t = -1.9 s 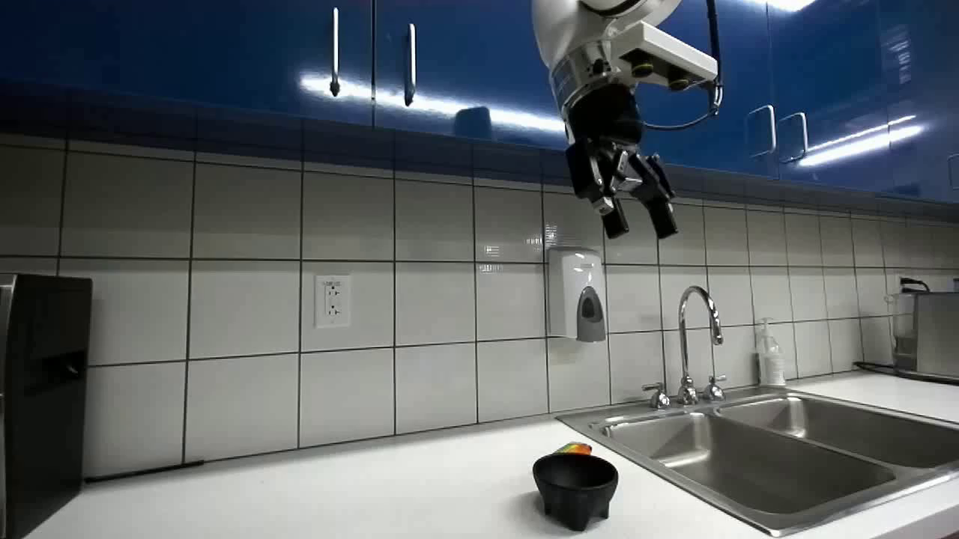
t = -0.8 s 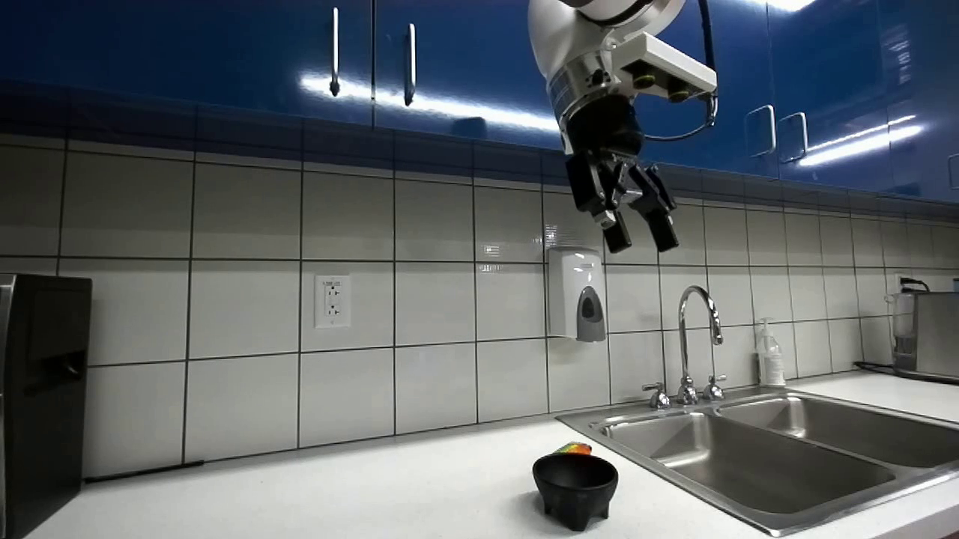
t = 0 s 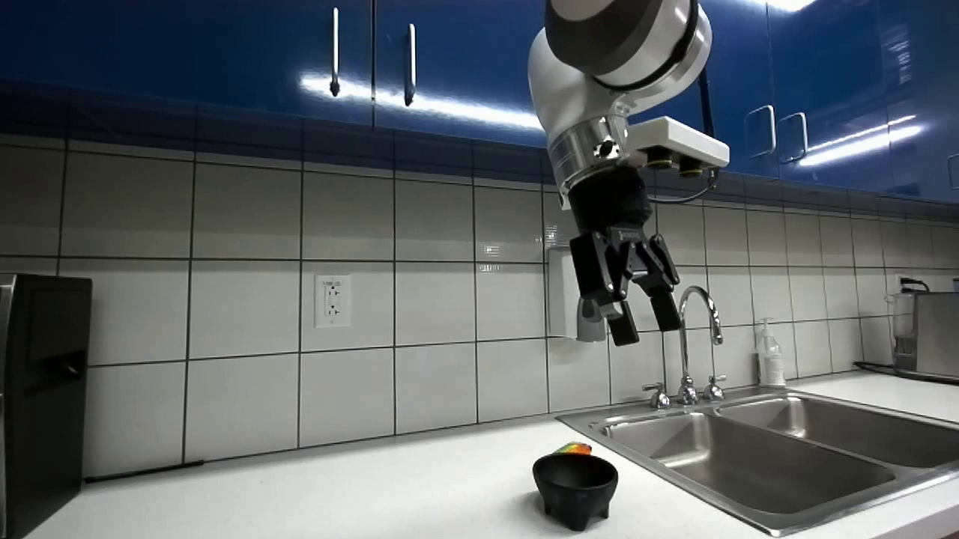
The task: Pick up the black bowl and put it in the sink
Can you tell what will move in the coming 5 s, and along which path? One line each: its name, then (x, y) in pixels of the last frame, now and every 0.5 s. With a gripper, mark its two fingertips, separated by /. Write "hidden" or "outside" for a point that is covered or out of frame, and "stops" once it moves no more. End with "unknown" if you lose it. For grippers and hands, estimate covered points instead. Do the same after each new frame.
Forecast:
black bowl: (575, 490) (575, 490) (575, 490) (575, 490) (575, 490) (575, 490) (575, 490) (574, 485) (572, 482) (572, 446) (611, 426)
gripper: (667, 329)/(631, 341) (657, 381)/(621, 402) (636, 420)/(606, 451) (621, 445)/(593, 481) (598, 459)/(568, 492) (579, 474)/(546, 504) (566, 488)/(542, 509) (555, 492)/(550, 496) (552, 487)/(549, 490) (550, 449)/(547, 451) (587, 429)/(584, 431)

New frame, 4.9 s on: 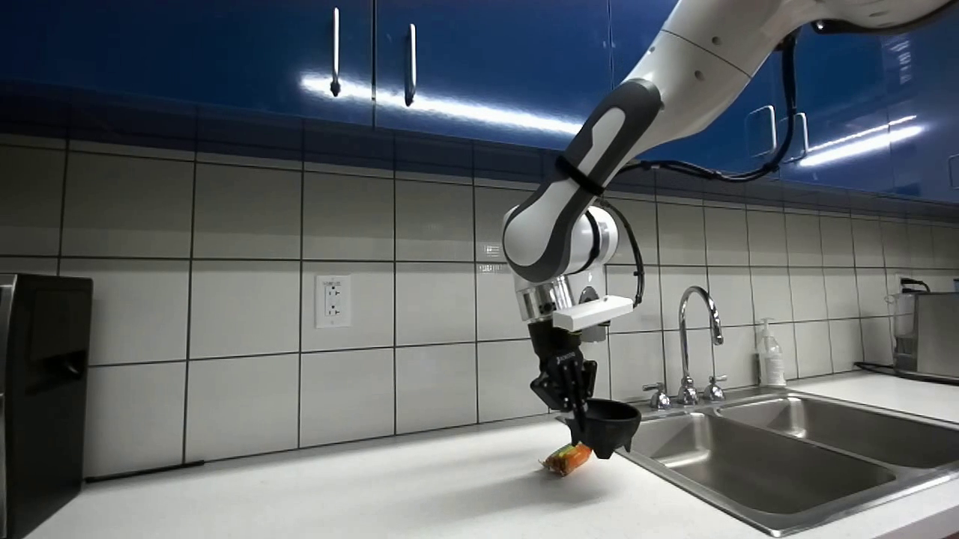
black bowl: (604, 427) (655, 424) (695, 427) (725, 429) (745, 442) (750, 453) (752, 470) (757, 490) (754, 505) stops
gripper: (580, 431)/(577, 433) (628, 425)/(625, 426) (668, 426)/(664, 427) (695, 425)/(691, 426) (717, 436)/(713, 436) (720, 449)/(716, 449) (720, 462)/(716, 462) (726, 481)/(722, 481) (722, 499)/(718, 498) (721, 504)/(716, 504) (731, 509)/(714, 507)

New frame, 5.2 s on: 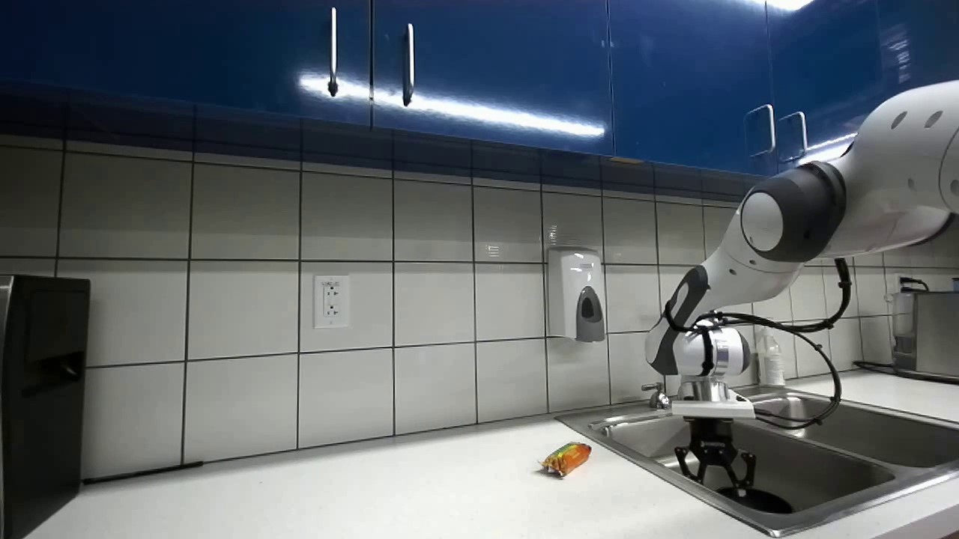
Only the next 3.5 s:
gripper: (739, 512)/(709, 509) (747, 503)/(695, 497) (738, 485)/(688, 479) (724, 457)/(677, 451) (714, 434)/(666, 428) (707, 413)/(657, 410) (705, 385)/(653, 385) (713, 365)/(657, 366)

